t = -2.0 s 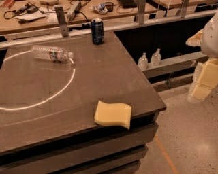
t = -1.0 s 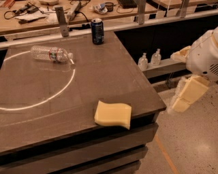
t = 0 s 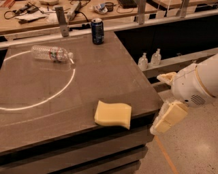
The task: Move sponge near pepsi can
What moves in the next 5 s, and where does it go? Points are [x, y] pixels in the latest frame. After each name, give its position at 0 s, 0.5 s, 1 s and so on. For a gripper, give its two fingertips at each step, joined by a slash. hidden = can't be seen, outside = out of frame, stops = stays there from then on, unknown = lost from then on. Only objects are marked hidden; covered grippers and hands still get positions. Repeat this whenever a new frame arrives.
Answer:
yellow sponge: [113, 115] [113, 115] [113, 115] [113, 115] [113, 115] [113, 115] [113, 115] [113, 113] [114, 106] [116, 83] [116, 73]
robot gripper: [158, 77]/[152, 132] [150, 82]/[147, 140] [142, 85]/[138, 144] [132, 88]/[127, 145] [123, 90]/[116, 146] [121, 94]/[115, 142] [119, 98]/[114, 137] [118, 102]/[115, 126] [119, 96]/[116, 116] [122, 75]/[117, 93] [123, 66]/[117, 82]

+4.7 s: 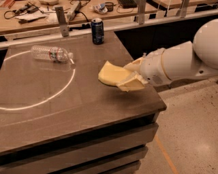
yellow sponge: [116, 76] [116, 72] [117, 68] [119, 58] [121, 49] [121, 46] [119, 45] [117, 43] [115, 42] stops
robot gripper: [123, 68]/[117, 85] [123, 65]/[117, 81] [123, 62]/[117, 76] [126, 53]/[119, 66] [126, 46]/[120, 56] [125, 43]/[119, 53] [123, 42]/[117, 51] [121, 40]/[115, 49] [118, 39]/[113, 48] [117, 39]/[112, 47] [117, 36]/[108, 51]

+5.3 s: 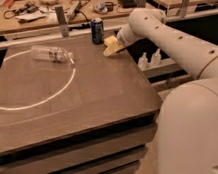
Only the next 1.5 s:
robot gripper: [118, 34]/[105, 55] [123, 33]/[107, 55] [135, 33]/[115, 55] [145, 33]/[123, 56]

